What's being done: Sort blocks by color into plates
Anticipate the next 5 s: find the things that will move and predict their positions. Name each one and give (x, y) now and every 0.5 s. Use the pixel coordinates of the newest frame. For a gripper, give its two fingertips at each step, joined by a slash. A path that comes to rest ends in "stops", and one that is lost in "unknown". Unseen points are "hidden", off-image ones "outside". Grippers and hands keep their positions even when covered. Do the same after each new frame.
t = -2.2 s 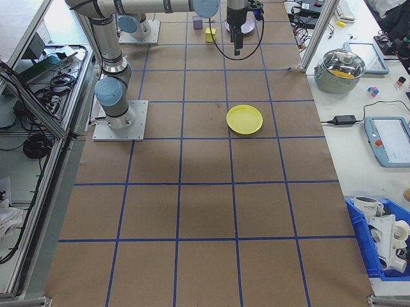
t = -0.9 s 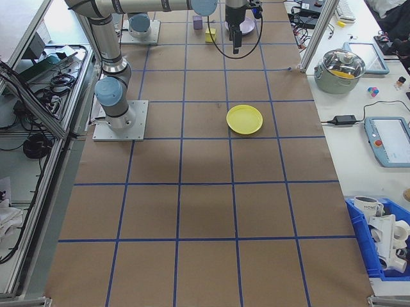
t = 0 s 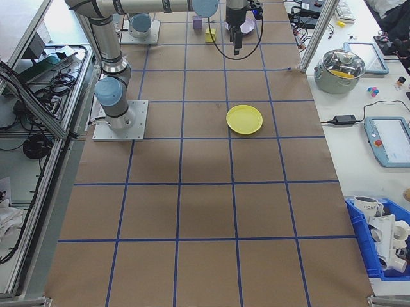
robot's left gripper: (200, 10)/(204, 19) (201, 14)/(204, 22) (199, 15)/(202, 24) (198, 13)/(200, 22) (198, 13)/(200, 22) (198, 16)/(200, 24) (197, 22)/(198, 25) (198, 22)/(198, 22) (207, 7)/(207, 7) (228, 5)/(228, 5) (238, 13)/(238, 13)

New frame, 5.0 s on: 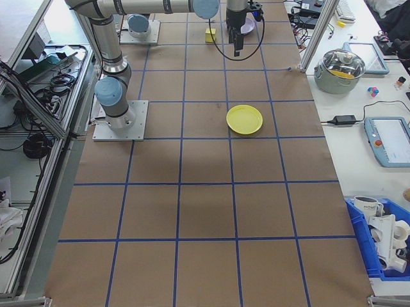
yellow block: (211, 35) (211, 35) (211, 35) (211, 35) (211, 35) (211, 35) (211, 35) (211, 35) (211, 35) (211, 40) (211, 45)
robot's left gripper: (238, 12)/(238, 12) (240, 16)/(239, 20) (244, 13)/(243, 20) (244, 9)/(243, 17) (232, 10)/(231, 18) (221, 19)/(217, 27) (217, 22)/(214, 30) (212, 26)/(210, 33) (212, 34)/(211, 35) (213, 35)/(213, 35) (212, 43)/(212, 43)

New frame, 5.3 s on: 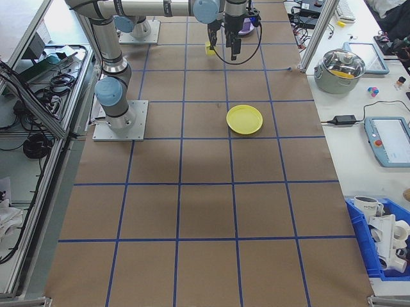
yellow block: (211, 48) (210, 59) (208, 71) (209, 75) stops
robot's left gripper: (212, 51)/(212, 51) (210, 61)/(210, 61) (208, 67)/(210, 76) (209, 67)/(211, 77) (215, 56)/(216, 65) (217, 18)/(217, 27) outside outside outside outside outside
robot's right gripper: (229, 47)/(233, 60) (228, 48)/(235, 60) (228, 48)/(235, 60) (228, 49)/(235, 61) (226, 51)/(234, 63) (223, 50)/(227, 63) (218, 50)/(220, 64) (214, 55)/(216, 67) (213, 61)/(216, 72) (213, 68)/(215, 78) (212, 71)/(214, 81)

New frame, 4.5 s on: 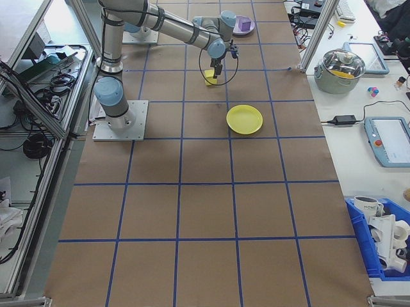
yellow block: (211, 77) (211, 77) (211, 77) (211, 76) (227, 80) (243, 83) (245, 95) (248, 107) (249, 112) stops
robot's right gripper: (213, 68)/(215, 78) (212, 70)/(214, 81) (211, 78)/(211, 79) (213, 73)/(213, 73) (227, 66)/(227, 66) (244, 83)/(244, 83) (247, 103)/(248, 106) (247, 100)/(250, 114) (249, 93)/(253, 106) (236, 65)/(236, 79) (218, 48)/(218, 62)

